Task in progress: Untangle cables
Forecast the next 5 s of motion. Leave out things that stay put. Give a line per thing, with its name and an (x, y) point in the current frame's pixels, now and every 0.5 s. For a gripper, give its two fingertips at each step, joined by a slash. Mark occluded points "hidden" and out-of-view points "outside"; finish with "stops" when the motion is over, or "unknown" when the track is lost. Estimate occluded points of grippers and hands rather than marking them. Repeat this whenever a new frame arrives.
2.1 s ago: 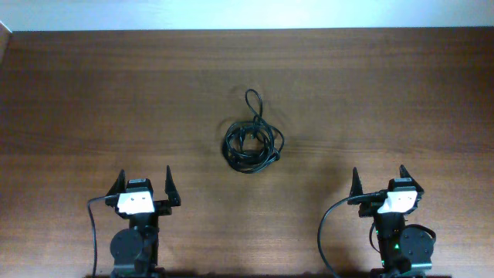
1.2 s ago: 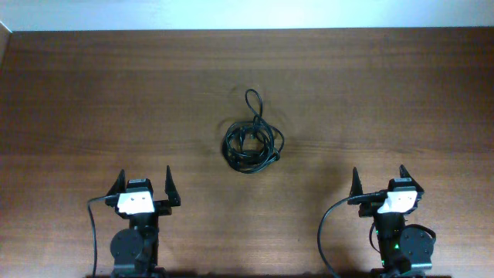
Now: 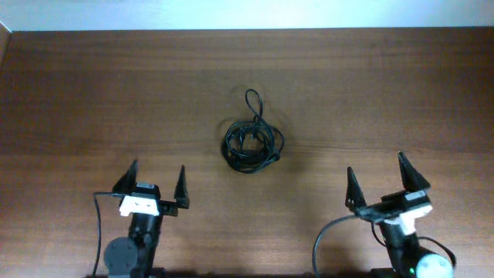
thick black cable: (252, 142) (252, 142) (252, 142) (252, 142) (252, 142) (238, 131) (247, 134) (235, 137) (224, 140) (220, 142) (246, 143)
thin black cable: (252, 145) (252, 145) (252, 145) (252, 145) (252, 145) (236, 135) (247, 141) (238, 144) (229, 148) (227, 151) (251, 148)
thin black cable: (253, 148) (253, 148) (253, 148) (253, 148) (253, 148) (236, 137) (244, 145) (237, 148) (231, 151) (230, 152) (251, 150)
robot's left gripper: (138, 159)/(182, 165) (155, 149)/(201, 180) (170, 159)/(210, 192) (171, 160)/(209, 188) (171, 159)/(208, 187) (170, 157)/(208, 186) (168, 160)/(209, 190) (206, 175)/(209, 178) (209, 172)/(209, 172) (186, 131)/(186, 131) (201, 148)/(202, 149)
robot's right gripper: (351, 168)/(398, 154) (356, 216)/(398, 202) (345, 162)/(379, 160) (252, 148)/(276, 146) (269, 156)/(280, 154) (246, 138)/(246, 138) (262, 109)/(262, 109) (221, 131)/(221, 131) (358, 44)/(358, 44) (351, 143)/(363, 132) (232, 165)/(234, 148)

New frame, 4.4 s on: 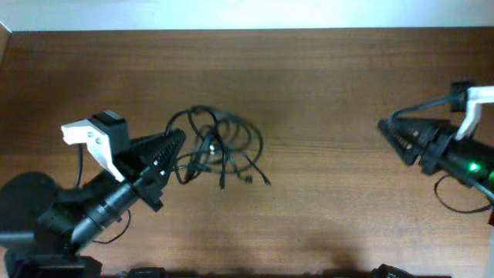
thick black cable: (215, 142) (240, 143) (266, 144) (272, 130) (261, 141) (236, 144) (236, 154) (212, 160) (216, 151) (213, 144) (241, 136)
thin black cable: (222, 151) (246, 148) (270, 145) (264, 134) (259, 148) (233, 158) (228, 187) (215, 191) (225, 189) (224, 179) (287, 119)
thin black cable: (225, 153) (247, 151) (269, 148) (264, 139) (262, 153) (236, 163) (229, 192) (217, 196) (227, 193) (227, 182) (316, 145)
robot's left gripper: (182, 134)/(182, 134) (201, 148)/(202, 149) (202, 153)/(203, 157) (192, 155)/(221, 189) (194, 161)/(224, 209) (211, 171)/(223, 195) (218, 178)/(218, 178) (215, 166)/(215, 166) (212, 146)/(212, 146) stops
robot's right gripper: (381, 121)/(394, 119) (240, 170)/(243, 149) (306, 112)/(306, 112) (292, 99)/(292, 99) (252, 109)/(252, 109) (212, 110)/(212, 110) (294, 99)/(294, 99) (307, 155)/(316, 141) (258, 176)/(257, 152) (229, 167)/(229, 167) (348, 92)/(348, 92)

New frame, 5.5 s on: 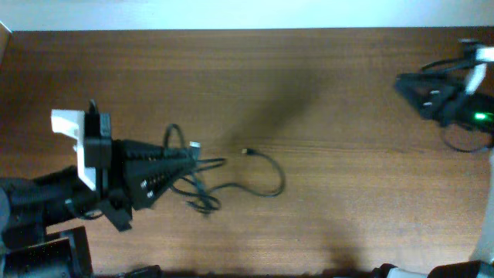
thick black cable: (190, 164) (187, 156) (187, 154) (196, 152) (232, 145) (203, 99) (95, 84) (155, 89) (176, 114) (203, 159) (208, 164)
thin black cable: (207, 190) (206, 201) (218, 207) (234, 159) (353, 137) (414, 129) (439, 173) (316, 83) (269, 106) (258, 127) (258, 127)
thin black cable: (241, 182) (237, 198) (246, 207) (272, 184) (375, 188) (426, 171) (417, 224) stops
robot's left gripper: (191, 152)/(192, 156) (188, 140)/(188, 140) (168, 110)/(168, 111) (169, 112)/(169, 112) (178, 125)/(178, 126) (114, 58)/(114, 59) outside (121, 22)/(121, 23) (141, 41)/(141, 42) (173, 91)/(174, 91) (162, 134)/(185, 131)
robot's right gripper: (402, 83)/(404, 78) (262, 203)/(265, 180) (239, 219)/(235, 189) (226, 202)/(226, 202) (455, 62)/(455, 62) outside outside (351, 34)/(351, 34) (281, 39)/(299, 36) (314, 98)/(354, 101) (369, 138)/(410, 157)

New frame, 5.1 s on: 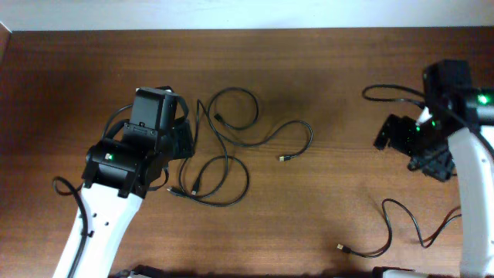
thin black cable: (417, 224) (417, 224) (417, 224) (414, 220) (412, 216) (411, 216) (406, 219) (399, 192) (437, 152) (482, 167) (474, 200)
robot's left gripper: (164, 135)/(187, 132) (168, 137)/(197, 133) (170, 136)/(199, 133) (170, 135)/(200, 133) (170, 133)/(200, 132) (170, 132)/(201, 130) (170, 133)/(201, 132) (165, 133)/(200, 131) (163, 132)/(204, 130) (173, 133)/(213, 132) (168, 138)/(210, 139)
robot's right gripper: (377, 146)/(419, 168) (376, 210)/(414, 238) (379, 222)/(417, 250) (396, 207)/(420, 244) (426, 174)/(440, 212) (395, 185)/(422, 217) (379, 196)/(403, 211) (397, 195)/(397, 195) outside outside (353, 120)/(378, 127)

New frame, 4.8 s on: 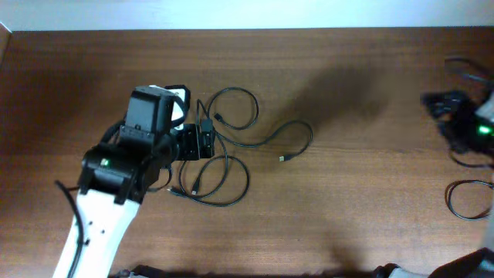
thin black cable: (258, 127) (258, 127) (258, 127) (258, 127) (259, 122) (261, 109) (415, 111) hidden hidden hidden hidden
robot's left gripper: (176, 132)/(215, 131) (166, 155)/(210, 161) (169, 153)/(213, 159) (169, 153)/(213, 159) (169, 153)/(213, 159) (169, 153)/(213, 159) (169, 154)/(213, 160) (174, 156)/(216, 163) (176, 148)/(218, 155) stops
robot's right gripper: (429, 97)/(444, 122) (297, 135)/(324, 123) (263, 144)/(283, 122) (236, 138)/(247, 105) (227, 148)/(235, 124) (232, 106)/(232, 106) (431, 36)/(431, 36) outside (394, 67)/(427, 69) (228, 133)/(251, 117) (216, 137)/(217, 137)

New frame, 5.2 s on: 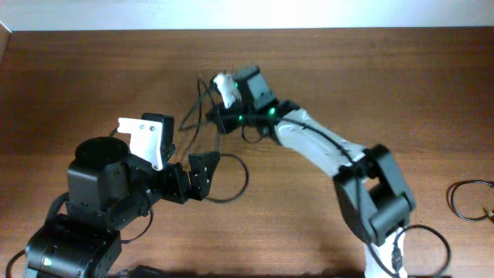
thick black cable: (208, 154) (318, 68) (406, 86) (455, 110) (456, 112) (460, 114) (486, 139) stops
robot's left gripper: (176, 147)/(218, 155) (176, 150)/(218, 158) (176, 150)/(218, 158) (176, 150)/(218, 158) (183, 143)/(224, 147) (198, 139)/(236, 141) (200, 135)/(237, 138) (201, 100)/(240, 110) (113, 117)/(166, 132) (98, 150)/(149, 143) (109, 177)/(160, 175)
robot's right gripper: (207, 115)/(207, 115) (388, 43)/(388, 43) outside (437, 68)/(470, 84) (402, 67)/(421, 89) (441, 70)/(441, 70) outside (468, 46)/(488, 57) (427, 71)/(477, 73) (386, 177)/(435, 175) (384, 176)/(438, 167)

